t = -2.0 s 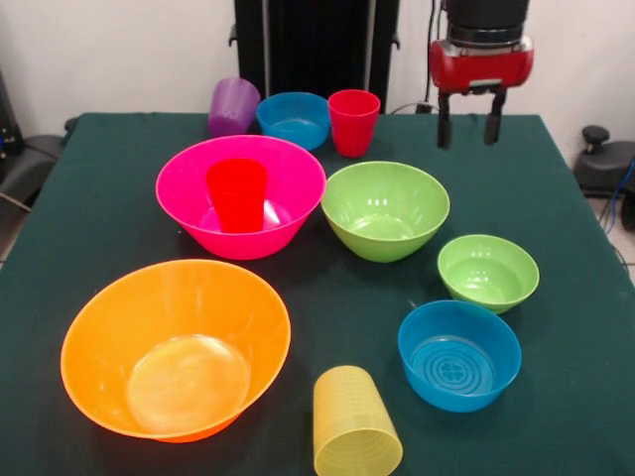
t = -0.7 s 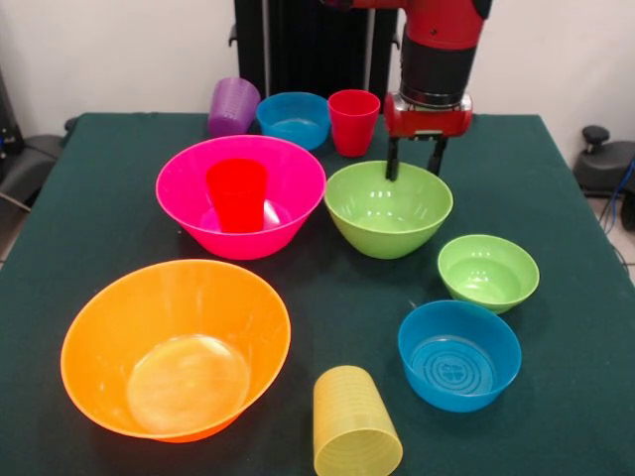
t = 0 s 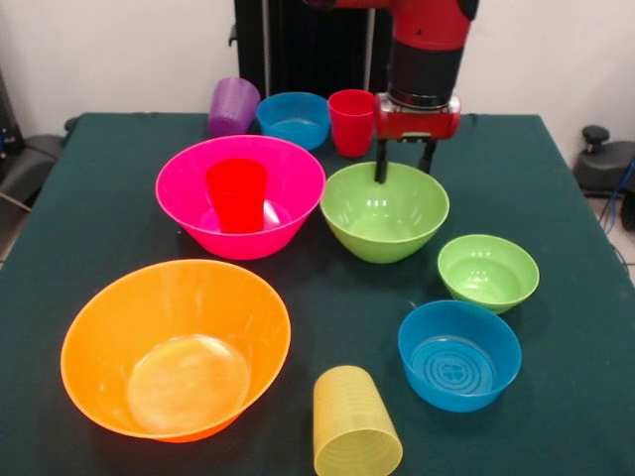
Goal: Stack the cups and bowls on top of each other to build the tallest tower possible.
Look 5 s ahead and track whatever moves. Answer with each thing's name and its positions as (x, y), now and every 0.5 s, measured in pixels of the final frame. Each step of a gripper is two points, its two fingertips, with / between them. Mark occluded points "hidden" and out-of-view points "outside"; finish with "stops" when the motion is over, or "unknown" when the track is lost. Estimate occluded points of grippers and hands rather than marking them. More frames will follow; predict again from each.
large green bowl: (384, 211) (337, 220) (314, 207) (299, 199) (298, 198) (290, 166) (274, 107) (224, 83) (158, 83) (165, 109) (189, 130)
large pink bowl: (240, 195) (196, 195) (161, 182) (140, 174) stops
red plastic cup: (237, 195) (195, 195) (156, 180) (132, 171) stops
gripper: (420, 180)/(389, 180) (375, 184)/(343, 182) (369, 184)/(347, 183) (361, 185)/(361, 185) (360, 186)/(360, 186) (349, 140)/(349, 140) (342, 66)/(342, 66) (301, 50)/(301, 50) (211, 48)/(211, 48) (224, 74)/(224, 74) (248, 94)/(248, 94)

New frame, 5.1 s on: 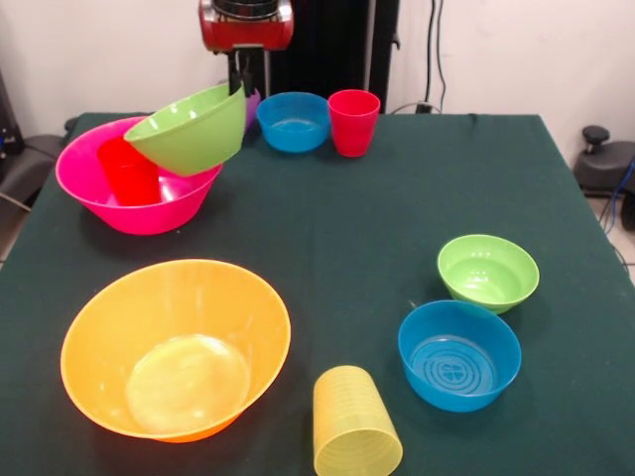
large green bowl: (189, 131) (168, 111) (130, 28) (133, 69) (144, 114) (140, 125) (115, 121) (103, 120) (108, 122) (109, 120) (120, 108)
gripper: (247, 95)/(247, 95) (228, 71)/(228, 71) (202, 1)/(202, 1) (196, 37)/(196, 37) (208, 87)/(208, 87) (213, 98)/(213, 98) (180, 89)/(180, 89) (172, 96)/(172, 96) (180, 112)/(180, 112) (180, 113)/(180, 113) (189, 97)/(189, 97)

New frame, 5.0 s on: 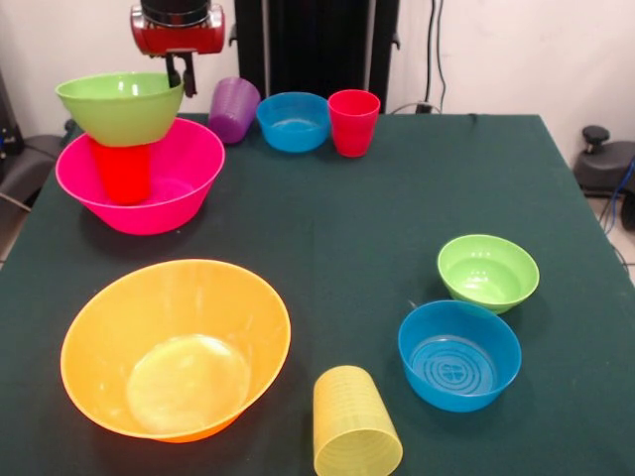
large green bowl: (120, 108) (133, 104) (135, 104) (126, 105) (122, 105) (123, 108) (119, 111) (106, 107) (93, 108) (92, 119) (94, 127)
gripper: (189, 98)/(189, 98) (201, 92)/(201, 92) (205, 94)/(205, 94) (194, 94)/(194, 94) (190, 95)/(190, 95) (192, 97)/(192, 97) (190, 87)/(190, 87) (178, 81)/(178, 81) (163, 78)/(163, 78) (162, 93)/(162, 93) (163, 105)/(163, 105)

